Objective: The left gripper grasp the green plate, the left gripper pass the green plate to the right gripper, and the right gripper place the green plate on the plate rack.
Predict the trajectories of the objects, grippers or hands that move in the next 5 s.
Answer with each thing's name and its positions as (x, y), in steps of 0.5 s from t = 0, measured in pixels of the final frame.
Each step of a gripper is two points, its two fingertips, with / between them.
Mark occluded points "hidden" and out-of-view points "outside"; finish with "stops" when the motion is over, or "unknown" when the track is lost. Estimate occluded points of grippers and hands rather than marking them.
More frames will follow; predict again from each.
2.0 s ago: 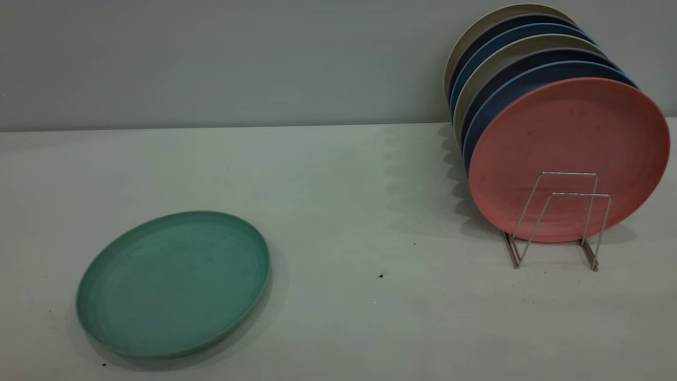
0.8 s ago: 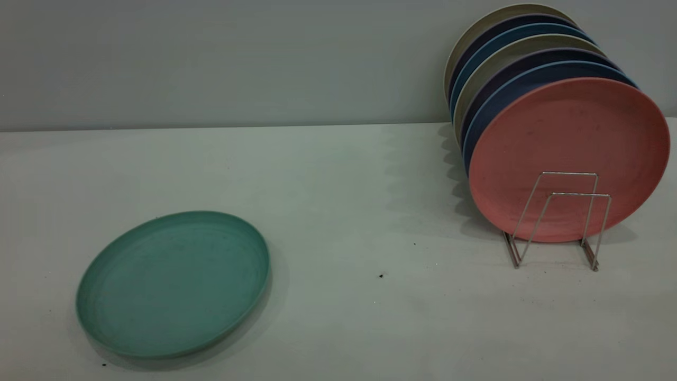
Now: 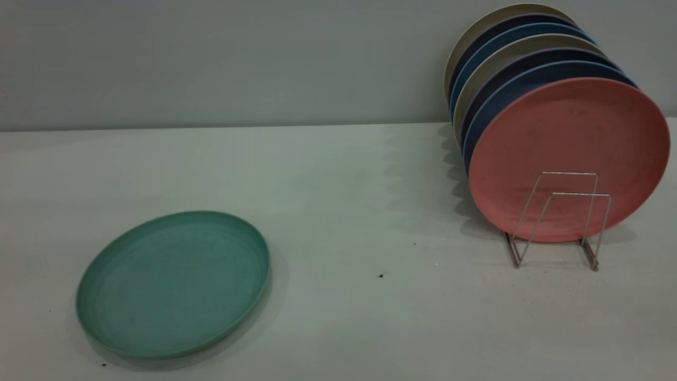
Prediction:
green plate: (173, 284) (173, 284) (173, 284) (173, 284) (173, 284) (188, 279) (187, 259) (199, 239) (277, 232) (355, 226) (390, 230)
robot's left gripper: outside (49, 139)/(90, 115) (11, 149)/(48, 121) (32, 216)/(66, 186) (55, 268)/(88, 241) (101, 318)/(127, 289) (119, 315)/(120, 313) (106, 242)/(107, 241) (184, 202)/(185, 201) (256, 225)/(257, 224) (276, 225)/(277, 224)
robot's right gripper: outside outside (632, 119)/(659, 122) (605, 158)/(630, 160) (605, 155)/(630, 157) (609, 154)/(636, 155) (610, 154)/(636, 155) (575, 131)/(597, 142) (460, 183)/(481, 190) (441, 193)/(462, 201) (457, 201)/(461, 202)

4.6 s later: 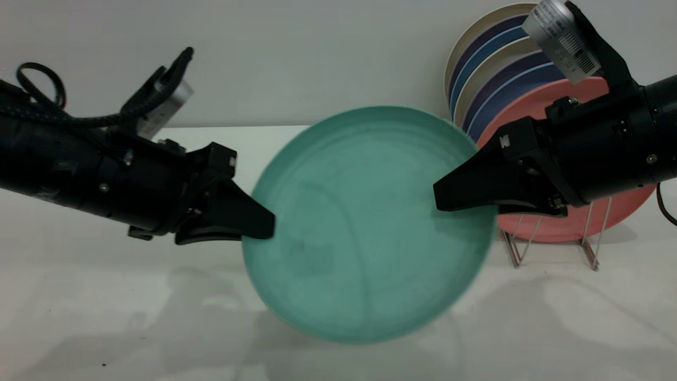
green plate: (370, 224) (395, 231) (446, 235) (533, 175) (598, 106) (615, 89) (605, 106) (591, 138) (575, 174) (575, 180) (575, 180)
robot's left gripper: (267, 227)/(268, 227) (275, 227)/(277, 225) (200, 231)/(220, 187) (81, 320)/(116, 299) (78, 322)/(113, 302) (79, 322)/(113, 302) (79, 322)/(113, 301) (79, 322)/(113, 301) (78, 320)/(113, 300) (32, 255)/(69, 245) outside
robot's right gripper: (442, 195)/(462, 202) (459, 202)/(463, 204) (496, 203)/(500, 203) (584, 107)/(585, 101) (643, 22)/(643, 15) (645, 1)/outside (628, 34)/(628, 28) (607, 73)/(607, 64) (594, 104)/(595, 72) (608, 28)/(653, 31) outside

